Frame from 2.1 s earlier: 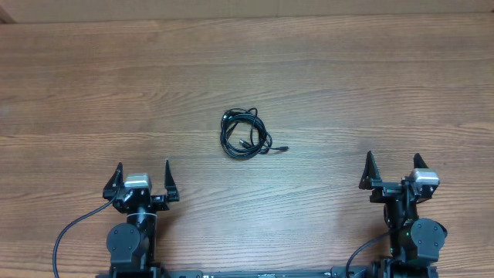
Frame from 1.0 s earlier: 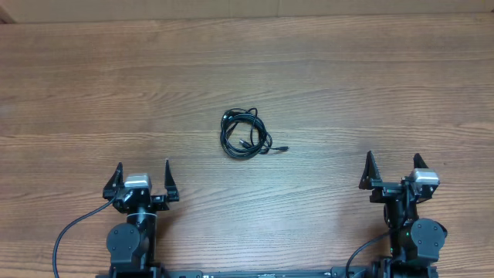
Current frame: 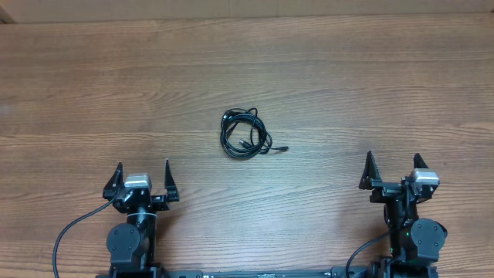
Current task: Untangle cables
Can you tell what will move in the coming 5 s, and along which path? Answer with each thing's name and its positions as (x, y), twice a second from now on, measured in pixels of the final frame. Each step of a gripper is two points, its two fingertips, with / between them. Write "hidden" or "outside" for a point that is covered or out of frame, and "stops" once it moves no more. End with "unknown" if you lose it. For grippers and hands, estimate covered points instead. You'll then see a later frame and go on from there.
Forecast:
robot's left gripper: (123, 165)/(166, 162) (123, 165)/(166, 162) (123, 165)/(166, 162) (145, 169)/(182, 168) (147, 141)/(185, 137) (187, 129)/(223, 130) (176, 137)/(214, 134) (129, 122)/(175, 112) (120, 126)/(167, 115) (122, 128)/(168, 117) (122, 131)/(169, 120)
robot's right gripper: (371, 153)/(414, 154) (371, 153)/(414, 154) (371, 153)/(414, 154) (371, 153)/(414, 154) (371, 153)/(414, 154) (344, 164)/(373, 155) (371, 139)/(406, 139) (274, 116)/(293, 101) (257, 133)/(291, 133) (253, 101)/(292, 103) (245, 120)/(274, 124)

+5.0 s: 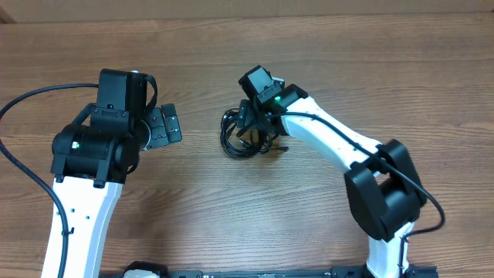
black cable bundle: (245, 135) (255, 141) (272, 103) (277, 105) (281, 105) (280, 104) (282, 100) (228, 102) (206, 104) (238, 99) (240, 97)
robot's left gripper: (122, 131)/(169, 120) (122, 132)/(169, 123) (165, 121)/(206, 119) (241, 121)/(258, 121) (246, 102)/(262, 94) (250, 105)/(259, 65) (274, 85)/(275, 84) (194, 93)/(194, 93) (184, 89)/(184, 89) (224, 76)/(224, 76) (227, 78)/(227, 78)
robot's right gripper: (245, 120)/(274, 124) (264, 133)/(264, 133) (272, 78)/(272, 78) (282, 78)/(282, 78) (286, 78)/(286, 78) (289, 76)/(289, 76) (293, 80)/(293, 80) (360, 64)/(360, 64) (330, 64)/(330, 64) (281, 84)/(281, 84) (254, 88)/(255, 88)

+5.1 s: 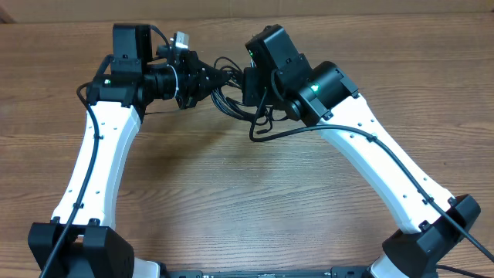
black cable bundle: (240, 97) (239, 90) (234, 59) (229, 29) (223, 10) (218, 10) hidden hidden hidden (170, 8) (171, 32)
robot's left gripper: (228, 77)/(228, 76) (229, 67)/(229, 67) (216, 52)/(216, 52) (205, 31)/(205, 31) outside outside outside outside outside outside outside
robot's right gripper: (252, 86)/(252, 86) (229, 87)/(268, 85) (261, 55)/(311, 59) (259, 47)/(296, 79) (246, 13)/(264, 59) (222, 7)/(239, 50) outside/(234, 42) outside/(230, 24) (219, 14)/(220, 14) (304, 55)/(304, 55) (325, 31)/(365, 51)

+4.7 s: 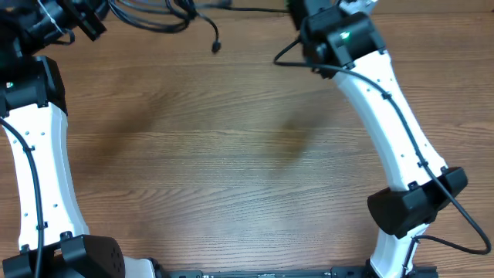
black cable bundle: (161, 12) (177, 45) (194, 79) (204, 99) (204, 99) (204, 99) (204, 99) (236, 99) (268, 100) (287, 100) (287, 100)
robot's left gripper: outside (145, 1)/outside (141, 22)/outside (128, 72)/(164, 43) (86, 53)/(130, 20) (84, 72)/(130, 42) (85, 85)/(132, 57) (96, 87)/(144, 63) (165, 80)/(201, 75) (162, 75)/(205, 70) (160, 75)/(203, 70)
robot's right gripper: (338, 36)/(338, 37) (304, 36)/(345, 49) (296, 36)/(341, 38) (278, 45)/(321, 39) (246, 67)/(281, 68) (218, 93)/(251, 98) (226, 104)/(249, 109) (254, 89)/(254, 89) (273, 50)/(315, 59) (273, 99)/(311, 104) (266, 143)/(298, 136)

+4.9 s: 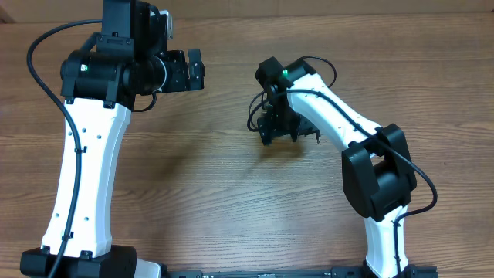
black cable bundle: (287, 100) (287, 100) (287, 100) (287, 100) (288, 105) (280, 84) (272, 71) (269, 92) (276, 87) (288, 81) (281, 85)
robot's left gripper: (160, 75)/(203, 70) (160, 79)/(203, 75) (158, 88)/(201, 85) (154, 92)/(198, 91) (154, 92)/(197, 91) (154, 87)/(198, 86) (171, 68)/(212, 69) (232, 45)/(257, 45) (237, 56)/(260, 52) (252, 60)/(276, 59) (251, 58)/(276, 57)
robot's right gripper: (270, 143)/(303, 134) (251, 128)/(284, 131) (265, 117)/(278, 143) (294, 104)/(295, 128) (292, 115)/(294, 128) (287, 122)/(287, 122) (286, 62)/(286, 62) (275, 87)/(275, 87) (293, 74)/(293, 74) (297, 72)/(297, 72) (285, 79)/(285, 79)

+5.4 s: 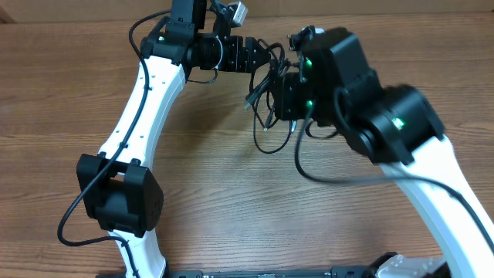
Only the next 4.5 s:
black cable bundle: (272, 91) (246, 85) (218, 91) (224, 91) (210, 88) (230, 74) (259, 65) (221, 80) (188, 99) (194, 100)
robot's left gripper: (250, 57)/(269, 56) (252, 57)/(252, 57) (212, 36)/(212, 36) (199, 20)/(199, 20) (192, 2)/(192, 1) outside outside (141, 28)/(141, 28) (166, 56)/(191, 53) (95, 18)/(159, 4)
robot's right gripper: (275, 91)/(275, 91) (275, 99)/(324, 93) (276, 93)/(323, 91) (259, 82)/(303, 85) (224, 73)/(263, 83) (236, 88)/(236, 88) (353, 21)/(353, 21) (388, 22)/(388, 22) (359, 41)/(405, 57) (274, 74)/(312, 77)

